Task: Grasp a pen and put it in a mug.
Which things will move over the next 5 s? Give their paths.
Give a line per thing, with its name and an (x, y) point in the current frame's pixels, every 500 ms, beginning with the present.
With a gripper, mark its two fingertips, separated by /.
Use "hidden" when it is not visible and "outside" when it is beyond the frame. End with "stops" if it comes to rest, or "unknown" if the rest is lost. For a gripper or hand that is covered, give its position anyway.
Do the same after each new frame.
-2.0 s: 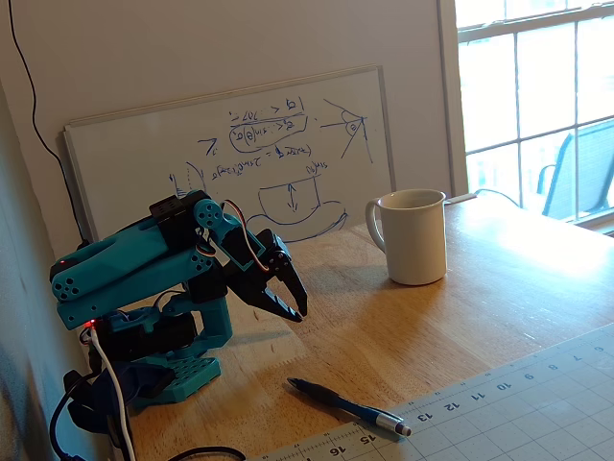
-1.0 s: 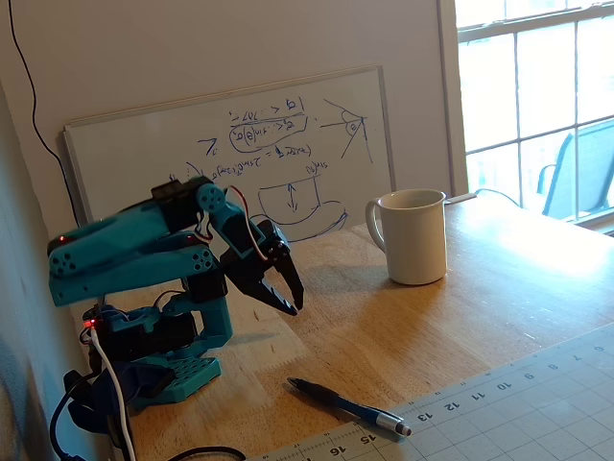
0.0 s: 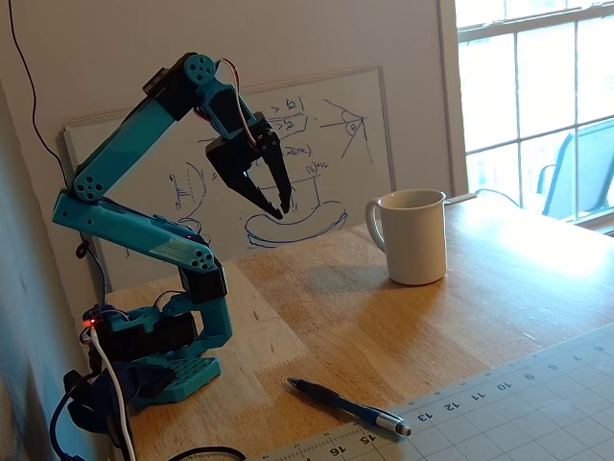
gripper: (285, 218)/(285, 218) (290, 217)/(290, 217) (309, 220)/(309, 220) (311, 227)/(311, 227) (322, 251)/(322, 251) (362, 236)/(361, 237) (383, 277)/(363, 299) (366, 331)/(334, 358) (351, 372)/(323, 398) (334, 399)/(306, 426) (333, 401)/(306, 427)

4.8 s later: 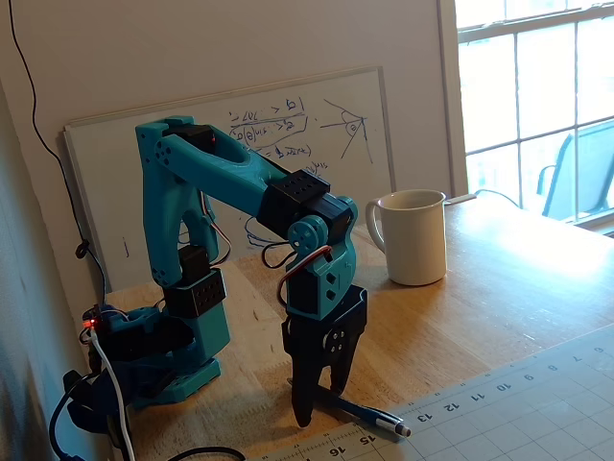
blue and silver pen: (350, 406) (351, 405) (352, 403) (385, 320) (410, 160) (394, 81) (397, 125) (405, 145) (413, 133) (418, 143) (422, 182)
gripper: (333, 401)/(305, 428) (333, 401)/(320, 413) (333, 400)/(327, 406) (374, 328)/(371, 333) (416, 156)/(418, 158) (393, 102)/(398, 103) (389, 156)/(395, 158) (405, 162)/(410, 164) (401, 142)/(406, 144) (424, 142)/(429, 144) (430, 180)/(435, 182)

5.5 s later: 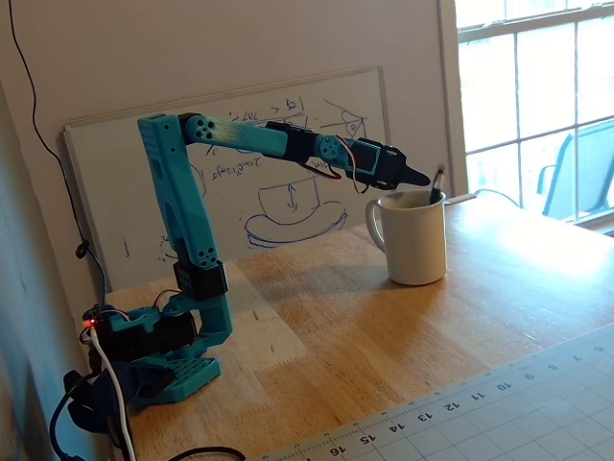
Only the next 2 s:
blue and silver pen: (426, 222) (421, 228) (417, 232) stops
gripper: (421, 178)/(428, 181) (396, 143)/(405, 138) (361, 176)/(368, 164) (316, 268)/(327, 258) (306, 316)/(316, 307)

